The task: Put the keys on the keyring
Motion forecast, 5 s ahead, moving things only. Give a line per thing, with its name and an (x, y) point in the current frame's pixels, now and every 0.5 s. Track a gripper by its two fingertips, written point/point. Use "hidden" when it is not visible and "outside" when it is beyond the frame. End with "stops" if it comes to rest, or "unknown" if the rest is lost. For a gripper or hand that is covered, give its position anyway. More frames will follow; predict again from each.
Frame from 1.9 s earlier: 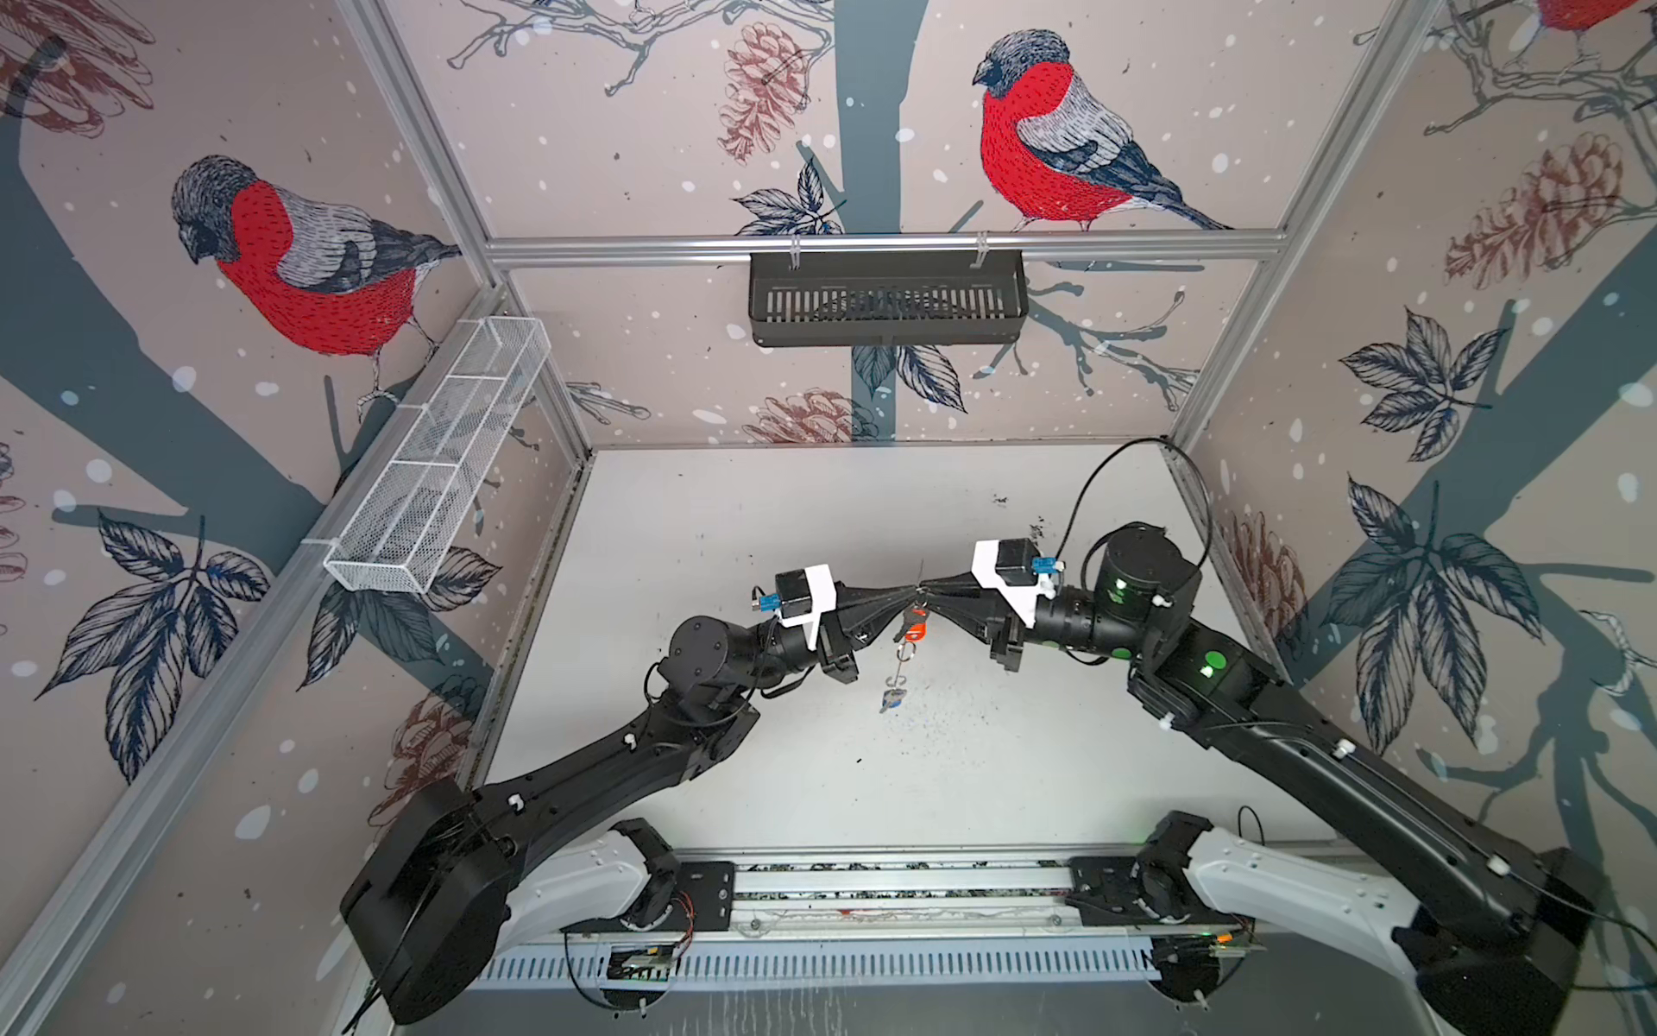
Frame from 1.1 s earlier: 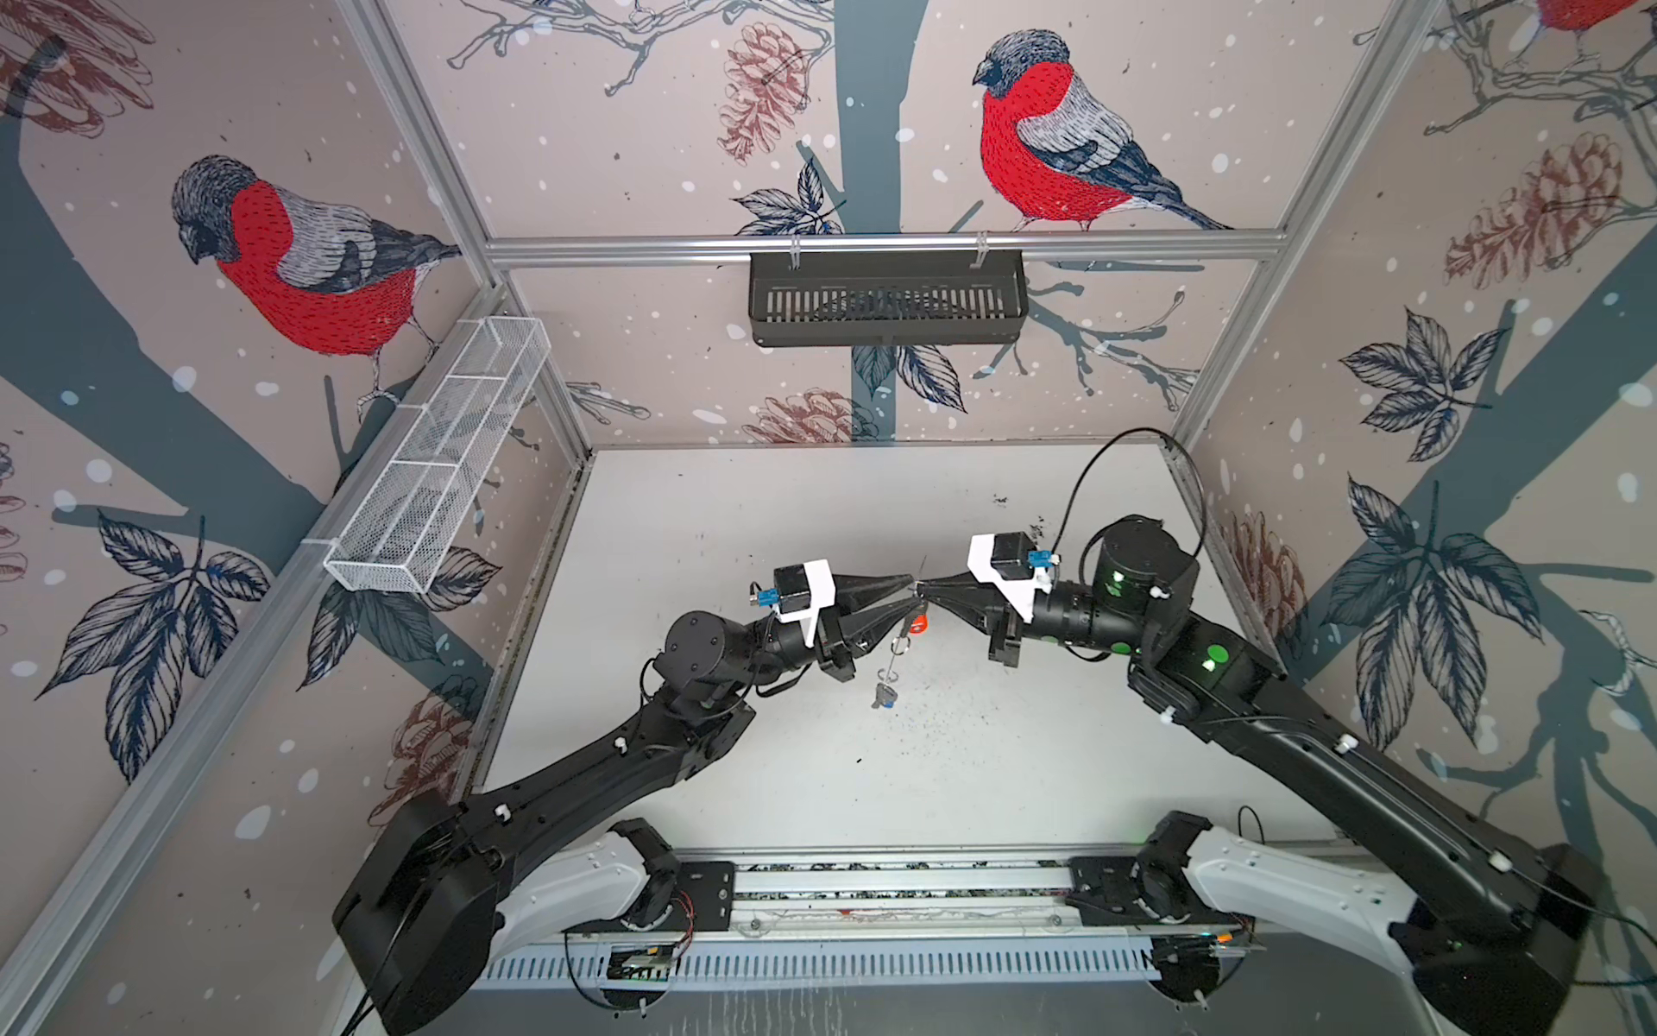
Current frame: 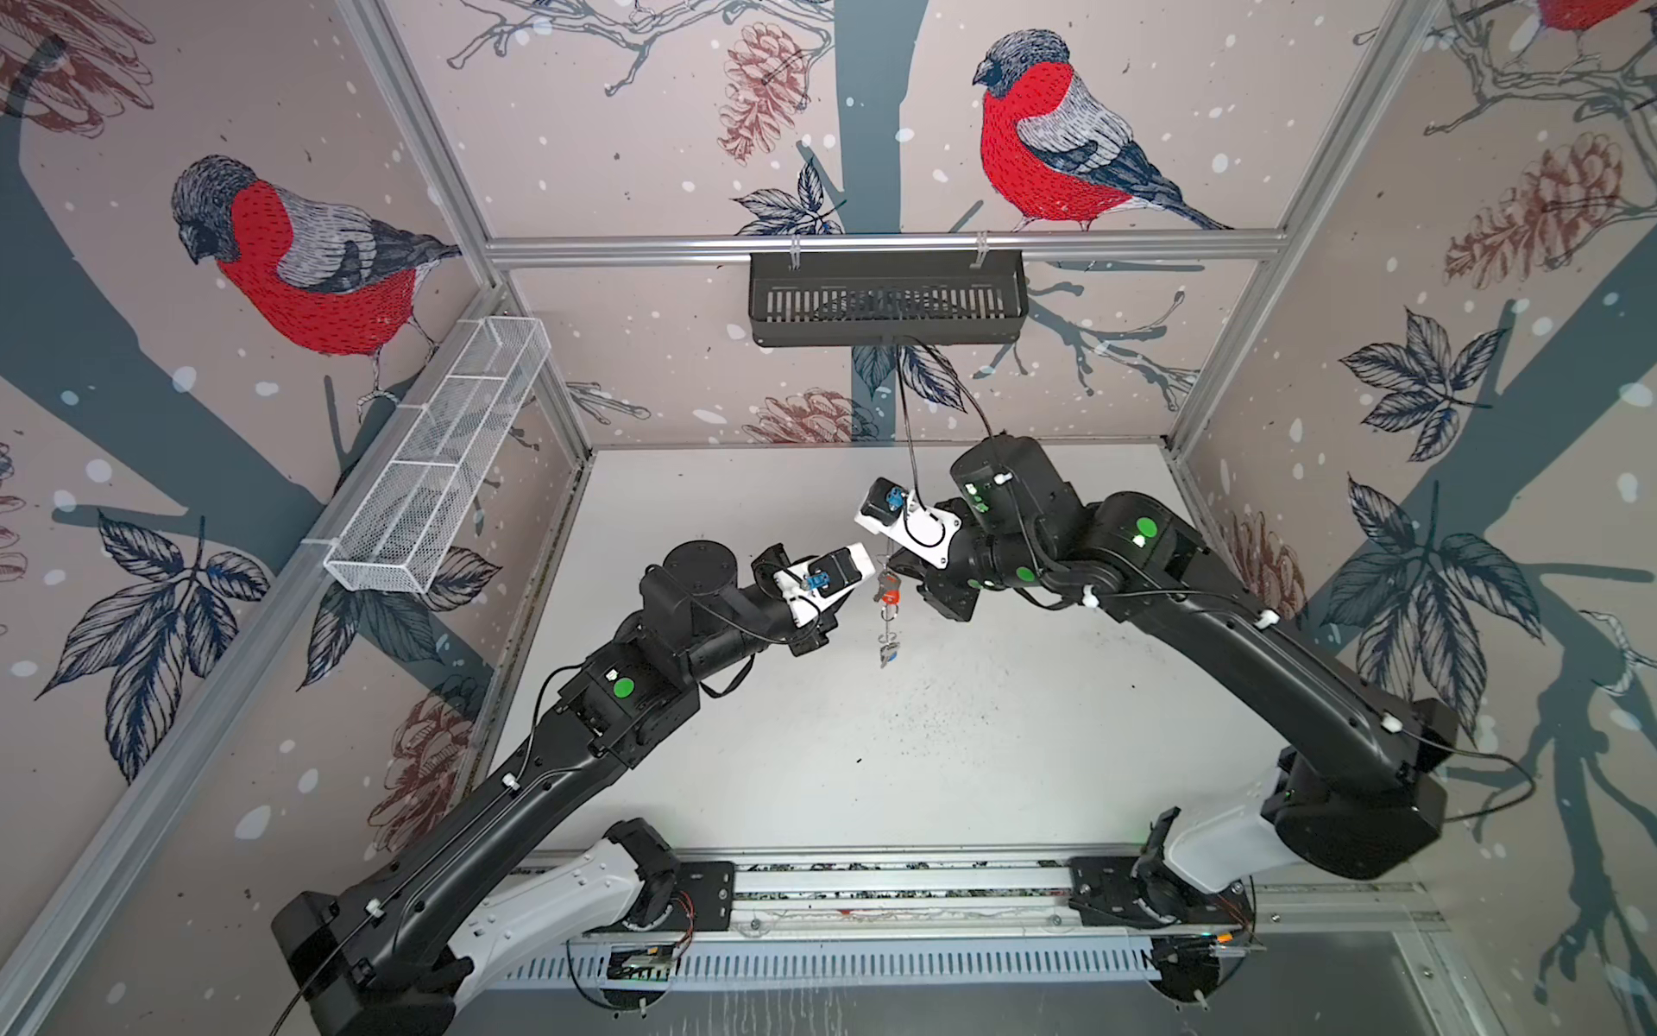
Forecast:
large grey metal keyring: (888, 603) (895, 610) (893, 621) (894, 626) (901, 619) (901, 603) (909, 592) (912, 586) (909, 581) (892, 572) (883, 565)
key with red tag: (888, 596) (893, 606) (892, 613) (892, 616) (898, 614) (900, 596) (903, 583) (907, 573) (907, 567) (893, 562) (888, 552)
key with blue tag: (888, 653) (892, 665) (887, 682) (888, 694) (904, 684) (914, 656) (931, 654) (941, 648) (927, 640) (878, 623) (873, 602)
robot's left gripper: (863, 558)/(869, 569) (875, 551)/(882, 569) (887, 562)/(891, 576) (893, 579)/(893, 581) (897, 575)/(897, 577) (886, 534)/(887, 534) stops
robot's right gripper: (892, 567)/(893, 565) (896, 579)/(897, 578) (898, 587)/(898, 585) (897, 591)/(897, 589) (904, 585)/(904, 583) (927, 577)/(944, 554) (893, 565)/(915, 538) (924, 526)/(934, 519) (909, 553)/(927, 533) (891, 551)/(905, 535) (902, 538)/(903, 536)

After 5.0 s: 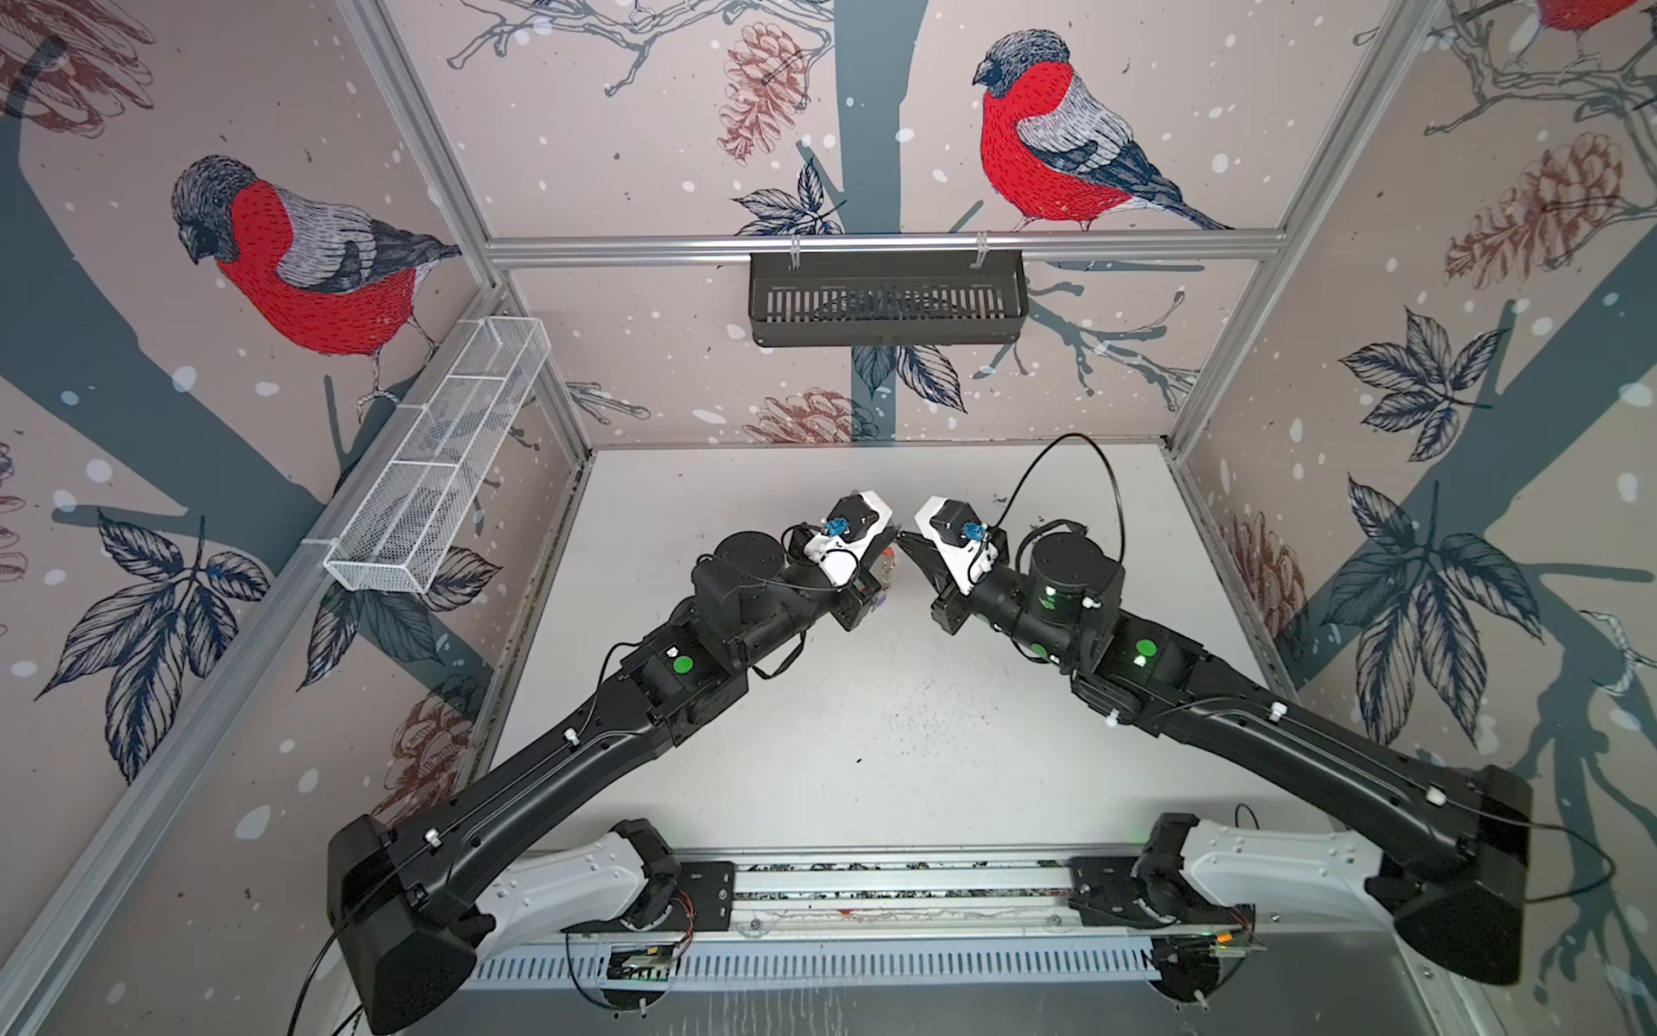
large grey metal keyring: (883, 565) (887, 565) (872, 557) (857, 552) (899, 591) (900, 592) (886, 602) (889, 588) (892, 593) (898, 601) (903, 603)
key with red tag: (888, 552) (890, 563) (883, 575) (876, 586) (894, 598) (901, 595) (888, 600) (894, 583) (899, 583) (904, 589) (906, 595)
key with blue tag: (873, 601) (893, 596) hidden hidden (887, 680) (914, 668) (873, 680) (876, 667) (893, 680) stops
robot's left gripper: (895, 533)/(896, 534) (895, 544)/(896, 545) (891, 550)/(892, 551) (889, 553)/(889, 553) (891, 553)/(891, 554) (892, 556)/(892, 557) (894, 570)/(895, 571) (902, 554)/(902, 555) (895, 552)/(895, 553) (900, 562)/(900, 563) (903, 565)/(903, 566)
robot's right gripper: (902, 538)/(904, 536) (903, 551)/(904, 549) (893, 561)/(894, 559) (882, 570)/(883, 568) (896, 578)/(901, 564) (910, 576)/(921, 551) (923, 570)/(939, 539) (933, 580)/(952, 540) (938, 594)/(953, 541) (926, 591)/(938, 535) (893, 604)/(898, 552)

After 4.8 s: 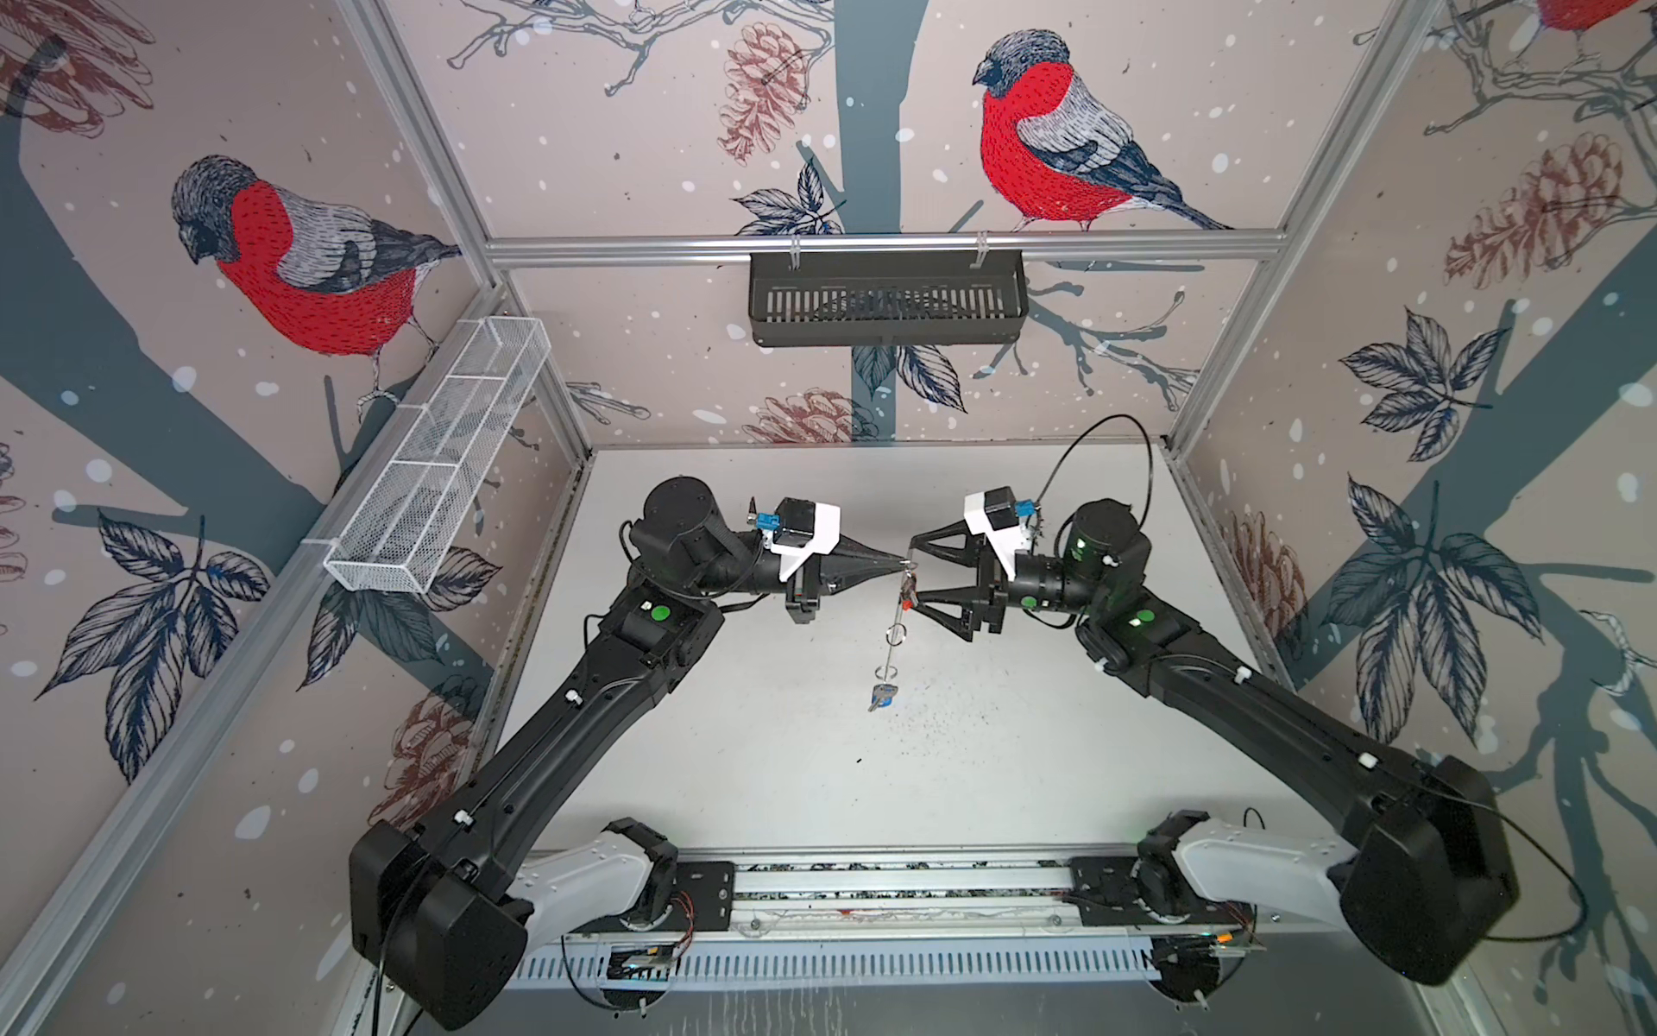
large grey metal keyring: (904, 603) (902, 603) (899, 593) (918, 579) (937, 545) (946, 555) (940, 578) (865, 585) (875, 596) (892, 607) (906, 616)
key with red tag: (906, 593) (906, 599) (901, 592) (909, 575) (925, 536) (929, 551) (920, 581) (846, 585) (848, 590) (854, 594) (860, 598)
key with blue tag: (883, 697) (887, 671) (865, 635) (884, 646) (912, 596) (923, 615) (918, 651) (853, 640) (860, 643) (871, 647) (880, 650)
robot's left gripper: (903, 562)/(903, 563) (902, 569)/(901, 570) (892, 562)/(892, 563) (883, 554)/(884, 556) (841, 528)/(854, 553) (823, 552)/(839, 573) (820, 560)/(837, 577) (819, 565)/(835, 582) stops
robot's right gripper: (906, 597)/(913, 544) (882, 583)/(885, 559) (901, 578)/(902, 575) (918, 589)/(918, 588) (948, 536)/(949, 536) (954, 551)/(955, 551) (947, 580)/(947, 580) (864, 588)/(865, 588) (877, 612)/(878, 612) (912, 604)/(920, 602) (940, 592)/(960, 588)

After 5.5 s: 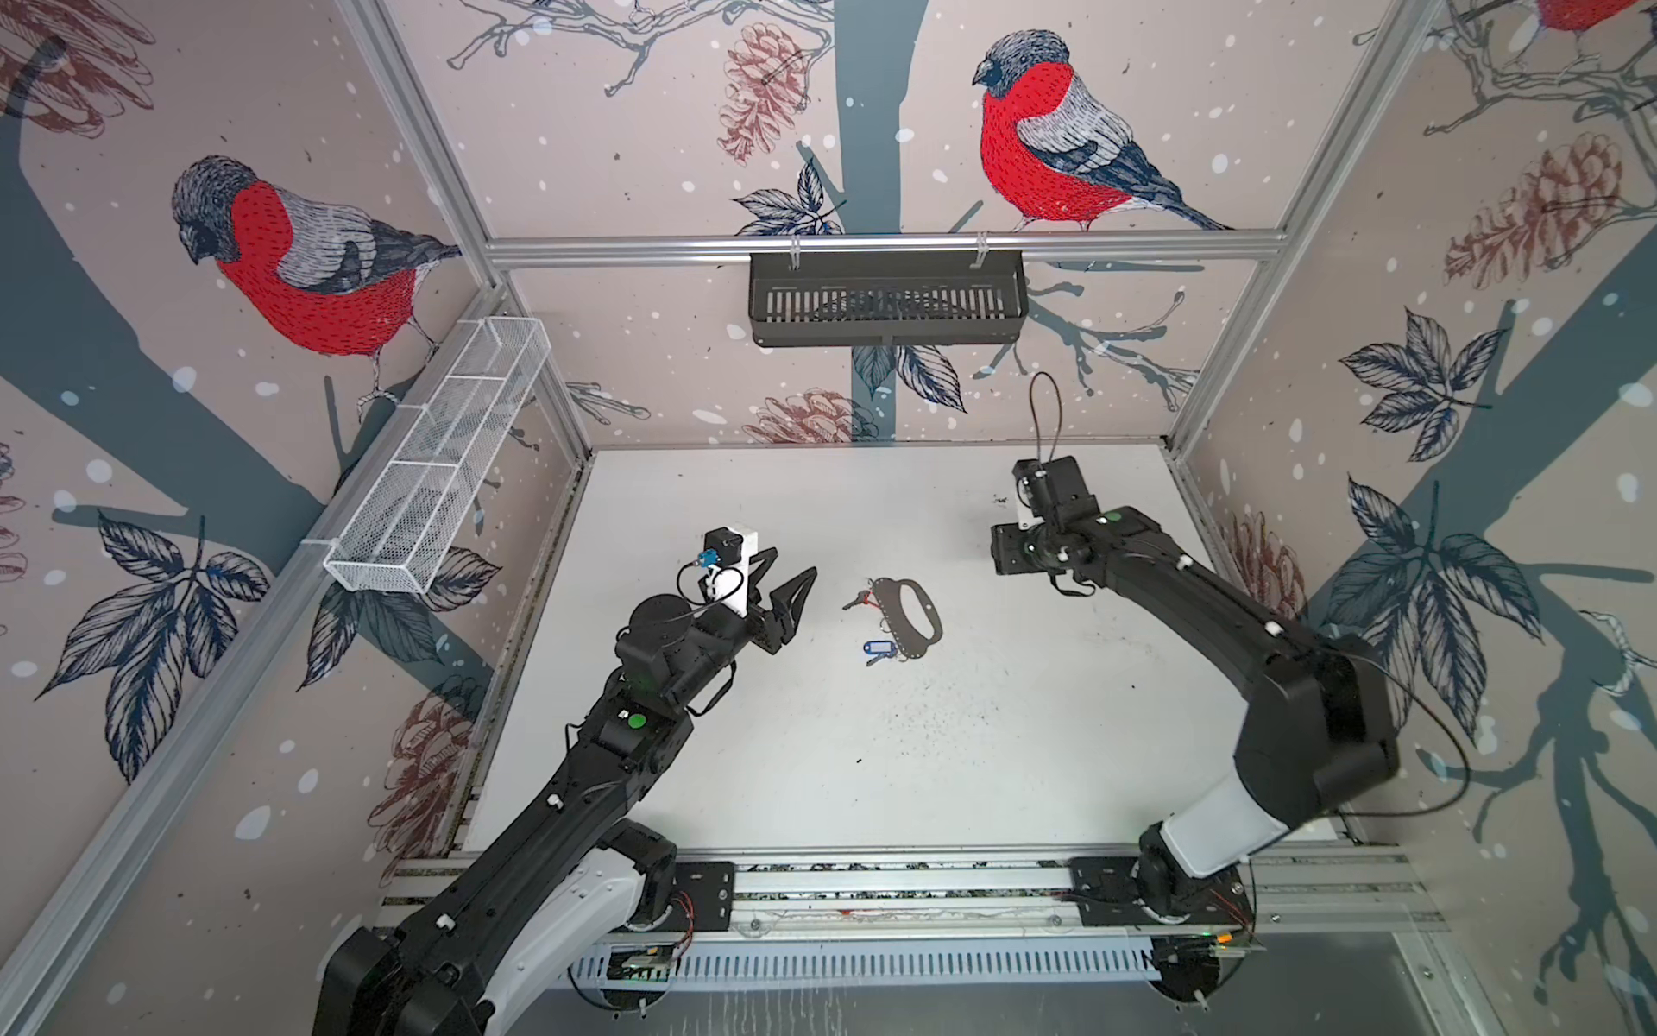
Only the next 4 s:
robot's left gripper: (778, 551)/(814, 570) (730, 498)/(799, 520) (659, 494)/(738, 491) (627, 543)/(699, 530) (611, 606)/(676, 589) (639, 592)/(702, 586) stops
robot's right gripper: (993, 551)/(1032, 547) (1030, 514)/(1096, 515) (1122, 509)/(1199, 526) (1151, 523)/(1222, 554) (1155, 529)/(1224, 561) (1140, 545)/(1211, 569) (1120, 571)/(1188, 590) (1103, 586)/(1168, 601) (1096, 572)/(1160, 583)

